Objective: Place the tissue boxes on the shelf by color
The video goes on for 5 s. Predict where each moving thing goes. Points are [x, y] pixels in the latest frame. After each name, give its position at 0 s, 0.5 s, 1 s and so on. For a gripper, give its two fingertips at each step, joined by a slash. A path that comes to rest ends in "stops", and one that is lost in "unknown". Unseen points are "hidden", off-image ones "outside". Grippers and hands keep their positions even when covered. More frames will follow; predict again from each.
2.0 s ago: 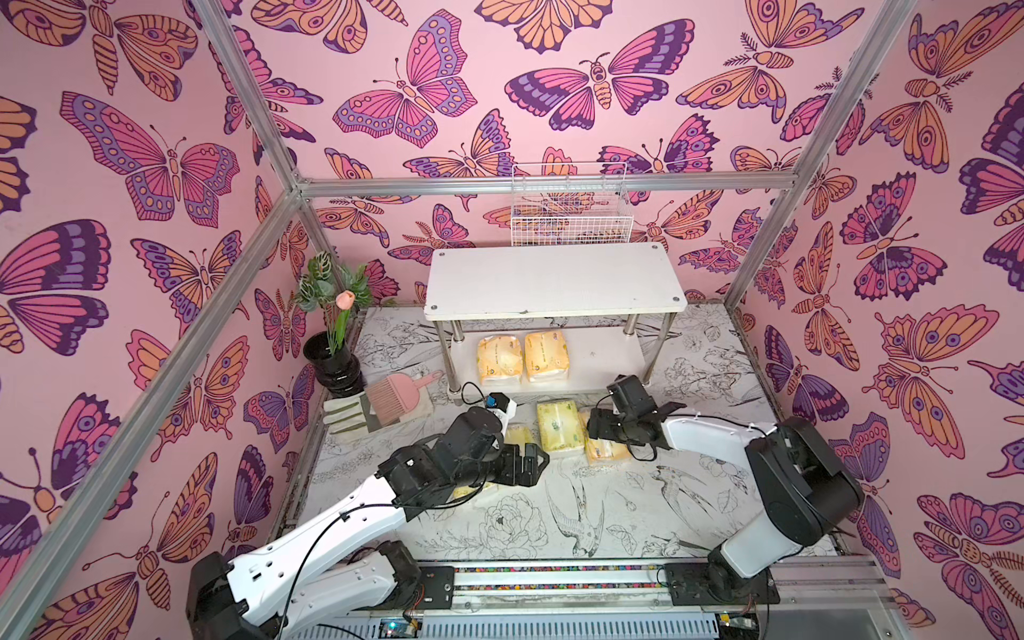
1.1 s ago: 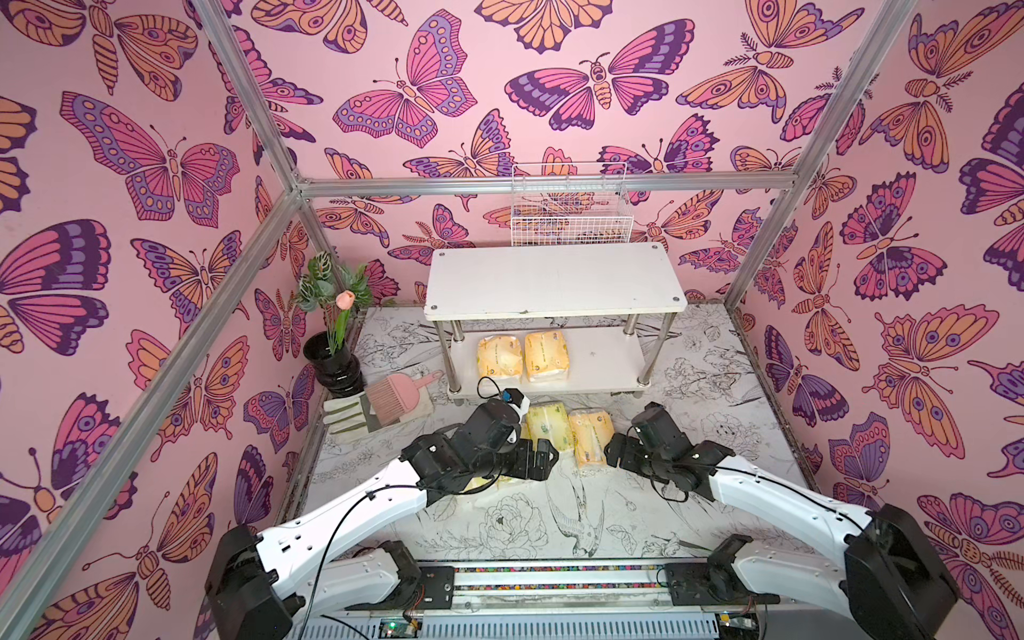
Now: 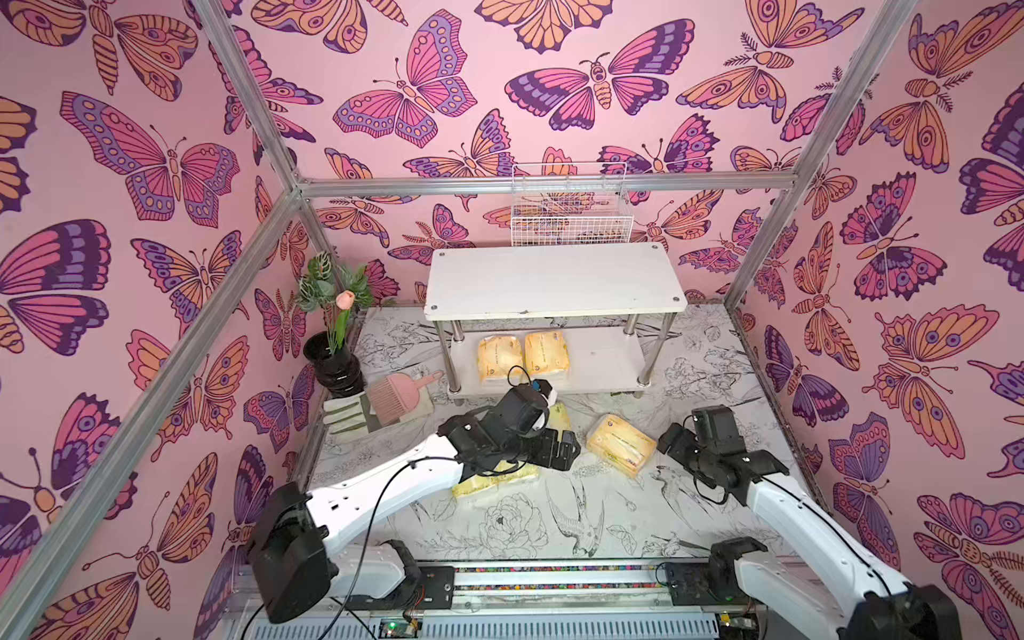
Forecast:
orange tissue pack: [621, 445] [622, 445] [622, 445] [622, 445] [619, 446] [618, 445] [618, 446] [621, 445] [626, 437] [626, 411] [617, 372]
robot's left gripper: [540, 441]/[580, 450] [577, 433]/[616, 441] [587, 431]/[623, 436] [594, 433]/[628, 436] [595, 436]/[629, 436] [596, 434]/[629, 434] [597, 435]/[630, 435] [597, 433]/[631, 433] [579, 400]/[619, 408] [503, 402]/[547, 409] [449, 419]/[496, 418]
robot's right gripper: [661, 439]/[693, 463] [643, 463]/[663, 491] [642, 458]/[655, 484] [637, 458]/[656, 485] [627, 440]/[645, 465] [628, 442]/[640, 462] [629, 446]/[635, 457] [635, 454]/[636, 456] [643, 450]/[644, 453] [639, 428]/[640, 431] [629, 385]/[630, 388]

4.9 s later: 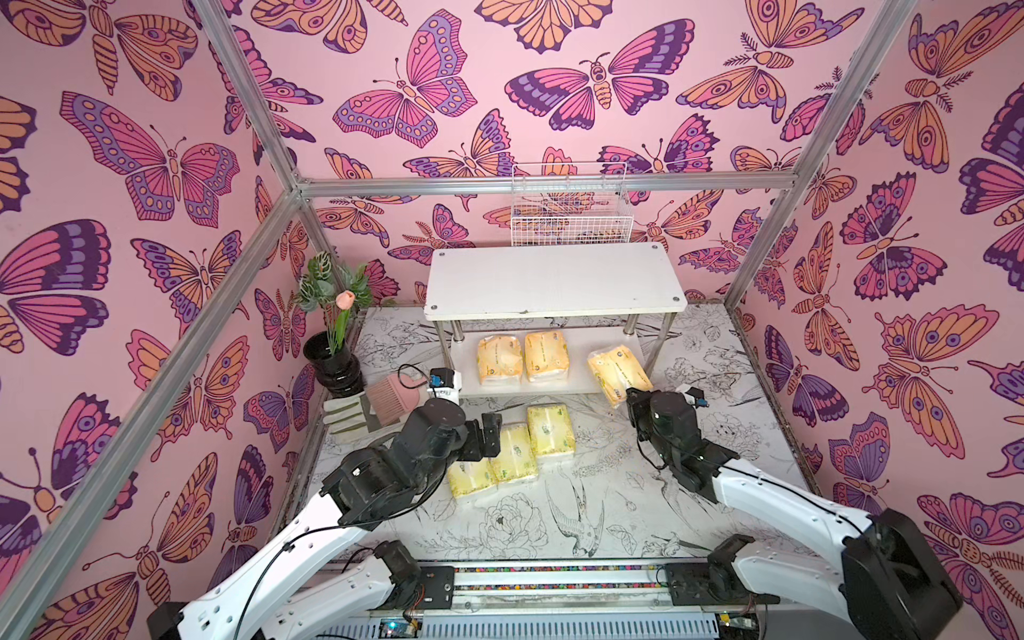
orange tissue pack: [619, 374] [603, 355] stops
robot's left gripper: [453, 418]/[500, 417] [438, 427]/[485, 424] [435, 430]/[482, 426] [430, 431]/[478, 427] [430, 431]/[477, 427] [430, 431]/[477, 426] [429, 431]/[476, 427] [447, 451]/[493, 451] [489, 446]/[531, 448] [521, 426]/[559, 432] [536, 421]/[572, 428]
robot's right gripper: [630, 390]/[630, 393] [608, 370]/[608, 373] [600, 373]/[600, 376] [596, 372]/[596, 375] [598, 371]/[598, 374] [601, 356]/[600, 381] [609, 356]/[614, 385] [606, 416]/[630, 438] [619, 448]/[646, 464] [616, 457]/[644, 471] [621, 458]/[649, 473]

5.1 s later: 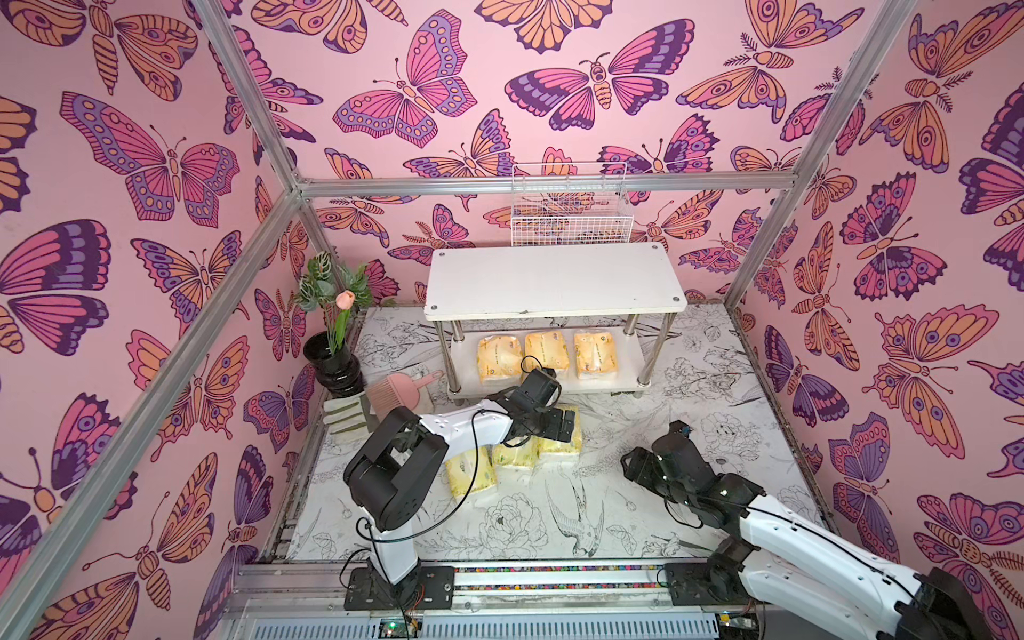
yellow tissue pack: [560, 434] [584, 440] [586, 440] [586, 440] [586, 440] [585, 440] [583, 441] [580, 444] [575, 447] [579, 450] [586, 438]
robot's left gripper: [538, 420]/[575, 428] [564, 432]/[600, 442] [560, 431]/[597, 437] [532, 433]/[568, 435] [551, 412]/[586, 414] [556, 424]/[591, 425] [560, 427]/[594, 425] [562, 427]/[595, 422] [564, 429]/[597, 424] [567, 436]/[600, 432] [564, 417]/[600, 415]
robot's right gripper: [622, 459]/[650, 474] [629, 460]/[657, 475] [632, 457]/[660, 473] [632, 457]/[659, 473] [621, 449]/[650, 464] [604, 450]/[632, 466] [589, 441]/[610, 457] [581, 436]/[595, 455] [578, 438]/[583, 454] [583, 448]/[584, 454] [588, 439]/[588, 444]

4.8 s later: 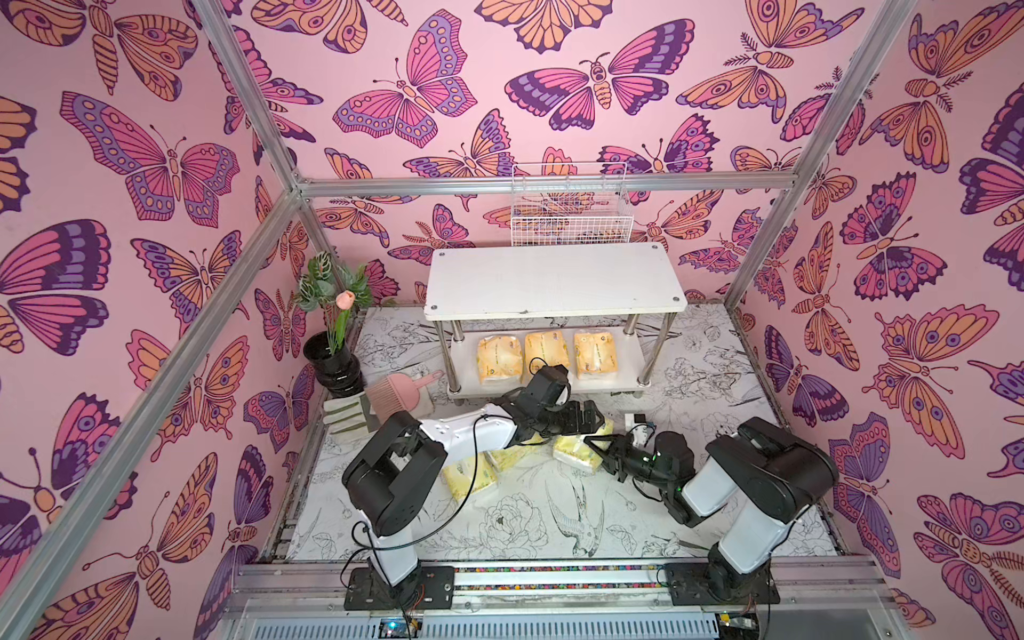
yellow tissue pack: [582, 445] [591, 429] [581, 404] [535, 352] [501, 296] [489, 266] [482, 278] [503, 278] [503, 278] [496, 278] [494, 277]
robot's left gripper: [571, 425]/[605, 421] [543, 409]/[582, 411] [474, 417]/[516, 421] [419, 384]/[468, 382] [390, 327]/[439, 312] [395, 321]/[433, 299] [398, 327]/[436, 305] [402, 329]/[438, 306] [407, 334]/[442, 312] stops
robot's right gripper: [585, 442]/[586, 446] [598, 425]/[599, 429] [587, 406]/[589, 410] [538, 353]/[541, 357] [499, 295]/[502, 299] [491, 267]/[493, 272] [485, 265]/[493, 283] [508, 257]/[524, 279] [514, 261]/[534, 279] [502, 259]/[519, 277] [501, 258]/[518, 276]

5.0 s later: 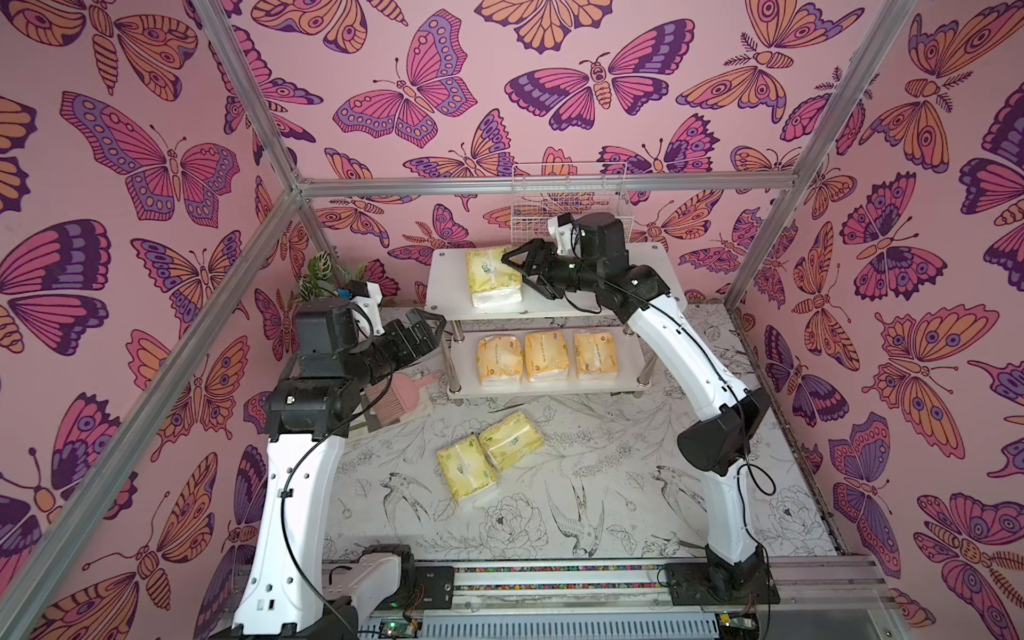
yellow tissue pack: [510, 440] [510, 440] [510, 440] [510, 440] [510, 440] [512, 440] [513, 441] [517, 443] [535, 446] [544, 448] [544, 448]
robot's left gripper: [410, 341]/[444, 319] [410, 341]/[444, 319] [411, 345]/[444, 323] [429, 388]/[463, 372] [460, 432]/[499, 425] [480, 431]/[519, 433] [483, 427]/[521, 433] [487, 431]/[524, 437] [514, 451]/[550, 458] [505, 449]/[543, 445] [511, 445]/[544, 434]
robot's right gripper: [502, 258]/[518, 276] [500, 260]/[518, 279] [515, 263]/[536, 281] [539, 340]/[563, 351] [574, 433]/[600, 440] [590, 449]/[614, 461] [598, 445]/[621, 458] [601, 448]/[625, 462] [603, 447]/[627, 461] [586, 455]/[612, 469] [562, 461]/[585, 474]

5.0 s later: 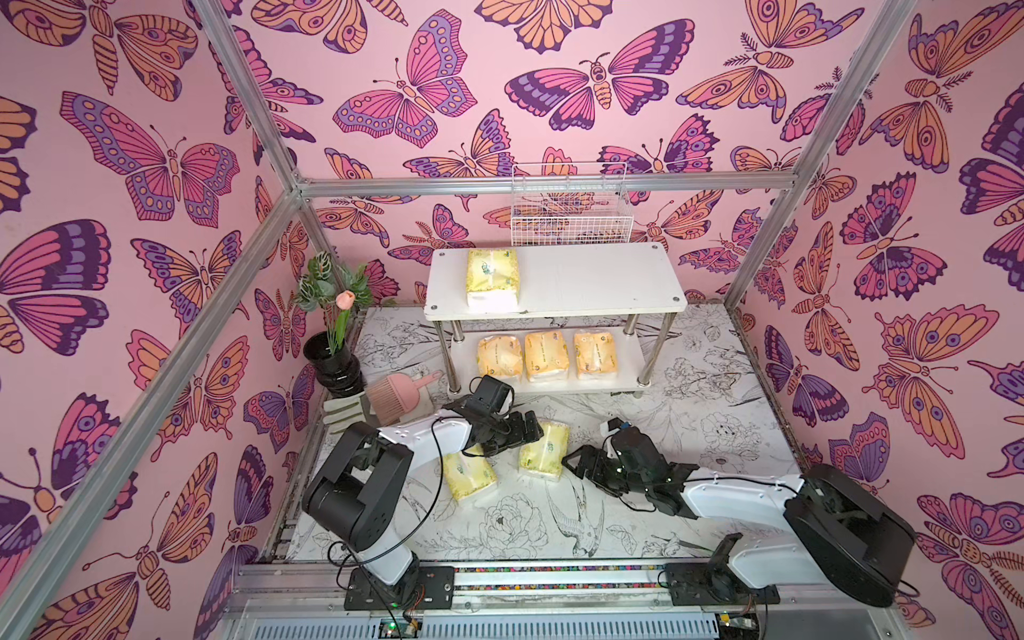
yellow tissue pack: [544, 448] [542, 448] [542, 451] [546, 455] [551, 455] [560, 444] [571, 400] [583, 335] [582, 285] [566, 273] [565, 274]
robot's left gripper: [510, 445]/[543, 433] [520, 443]/[550, 429] [526, 443]/[555, 428] [529, 444]/[558, 430] [523, 434]/[554, 421] [491, 418]/[529, 414] [477, 392]/[519, 397] [470, 362]/[516, 369] stops
robot's right gripper: [563, 461]/[587, 475] [551, 448]/[568, 465] [544, 440]/[553, 458] [546, 450]/[551, 459] [557, 463]/[559, 468] [563, 442]/[565, 446] [572, 420]/[575, 422] [587, 341]/[590, 344] [587, 283]/[590, 288] [569, 270]/[572, 275] [566, 261]/[578, 280]

